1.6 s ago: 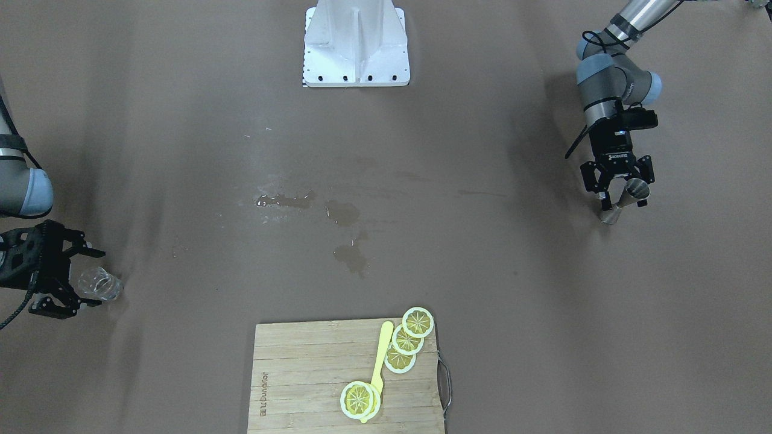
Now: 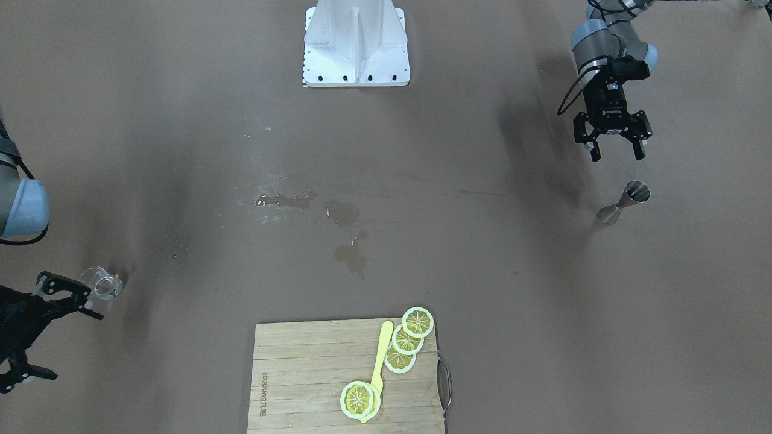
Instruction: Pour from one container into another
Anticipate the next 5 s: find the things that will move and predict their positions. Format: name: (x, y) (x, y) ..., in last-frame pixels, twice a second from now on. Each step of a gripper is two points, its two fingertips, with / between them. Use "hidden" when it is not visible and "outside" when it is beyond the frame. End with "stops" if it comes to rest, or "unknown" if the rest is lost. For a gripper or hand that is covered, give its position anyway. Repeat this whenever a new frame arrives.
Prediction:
robot's left gripper: (640, 159)/(599, 161) (616, 124)/(575, 121) (570, 114)/(524, 111) (569, 181)/(520, 171) (656, 220)/(609, 213) (742, 214)/(709, 221) (765, 192)/(739, 197) outside outside outside outside
robot's right gripper: (108, 314)/(68, 369) outside outside outside outside outside outside outside outside stops

